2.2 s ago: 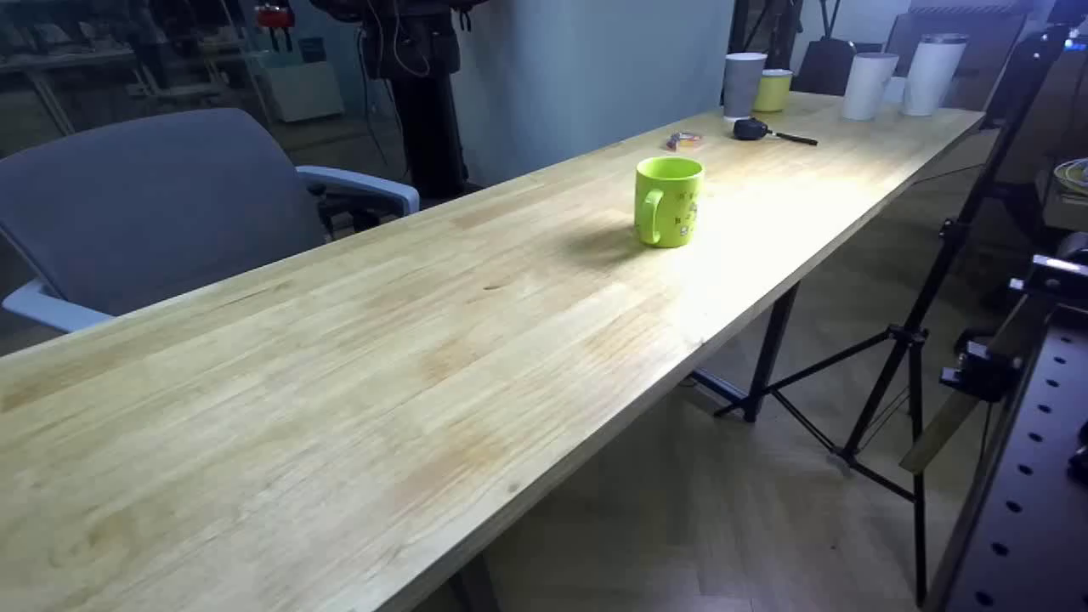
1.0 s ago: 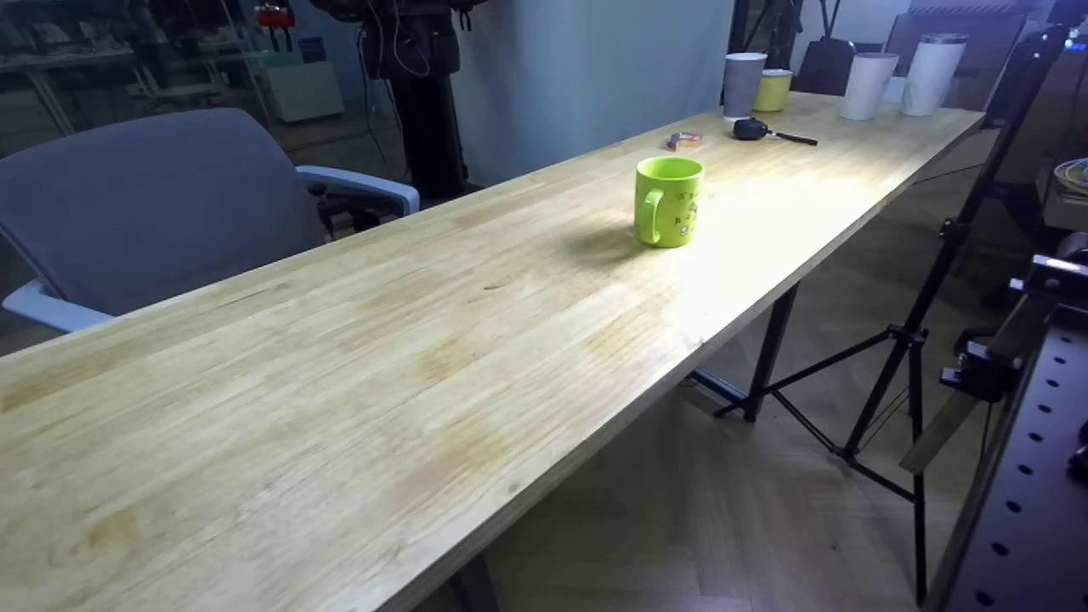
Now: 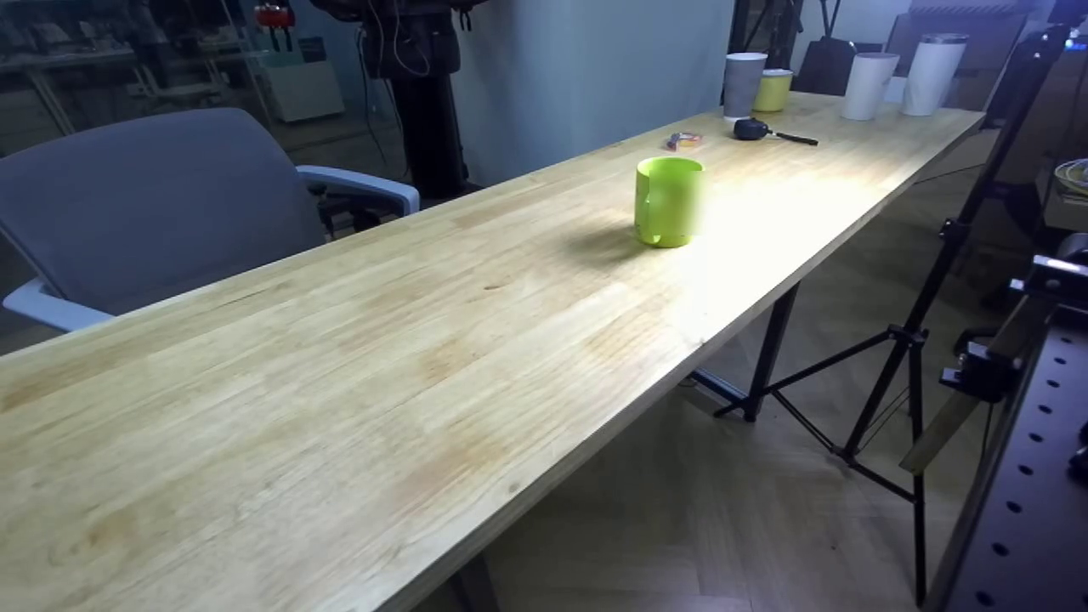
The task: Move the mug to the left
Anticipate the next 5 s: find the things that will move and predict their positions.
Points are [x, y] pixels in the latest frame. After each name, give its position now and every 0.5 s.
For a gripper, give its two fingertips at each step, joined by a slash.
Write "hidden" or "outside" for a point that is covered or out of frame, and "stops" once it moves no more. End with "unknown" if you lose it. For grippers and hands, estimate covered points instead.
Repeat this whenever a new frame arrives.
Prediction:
gripper: outside outside outside outside outside outside outside [780, 28]/[705, 29] [786, 79]/[715, 84] [772, 91]/[705, 97] [764, 107]/[699, 114]

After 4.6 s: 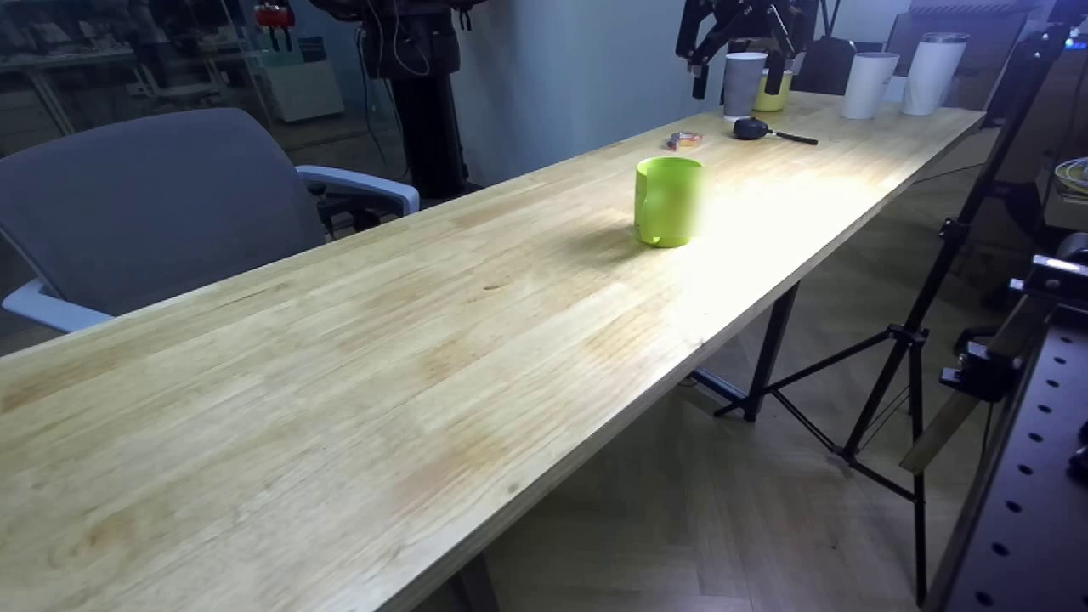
green mug: [670, 202] [670, 202] [670, 202] [670, 202] [670, 202] [670, 202] [675, 201] [685, 197] [684, 178] [674, 139] [644, 130]
gripper: [768, 93]/[702, 99] [763, 111]/[699, 118] [755, 126]/[691, 133] [743, 143]/[680, 150] [744, 159]/[681, 166] [749, 169]/[686, 177] [737, 180]/[698, 185] [723, 180]/[716, 181] [722, 169]/[715, 170] [707, 115]/[700, 116] [684, 107]/[677, 108]

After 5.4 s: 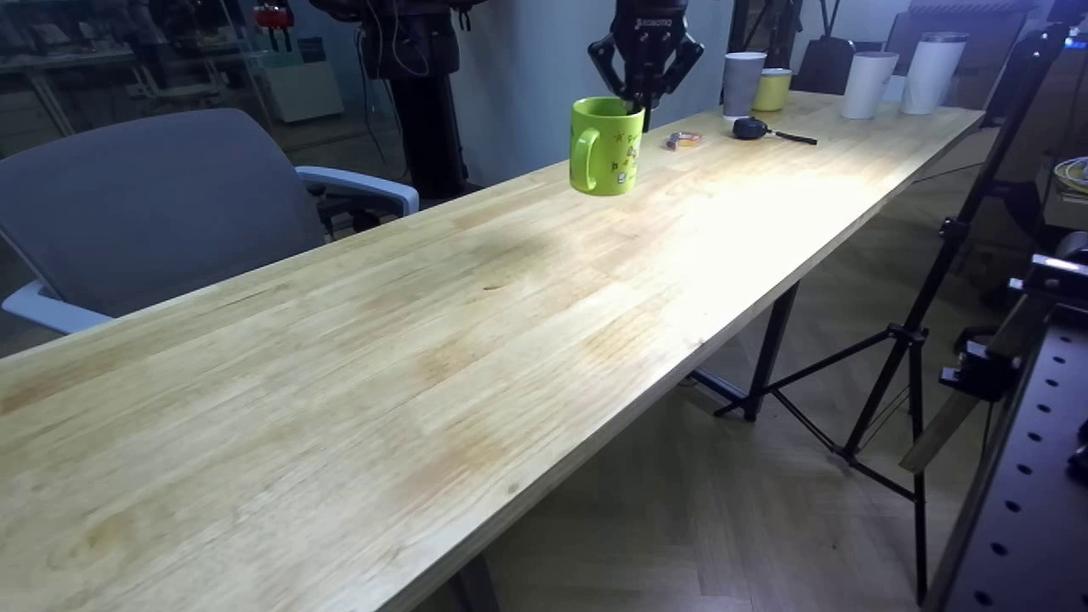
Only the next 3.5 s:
green mug: [605, 146] [565, 188] [554, 219] [569, 235] [580, 245] [587, 250] stops
gripper: [641, 131]/[634, 132] [602, 169]/[595, 170] [592, 197]/[585, 198] [605, 210]/[598, 212] [616, 218]/[610, 220] [624, 223]/[615, 226] [647, 203]/[606, 217] [640, 139]/[574, 157]

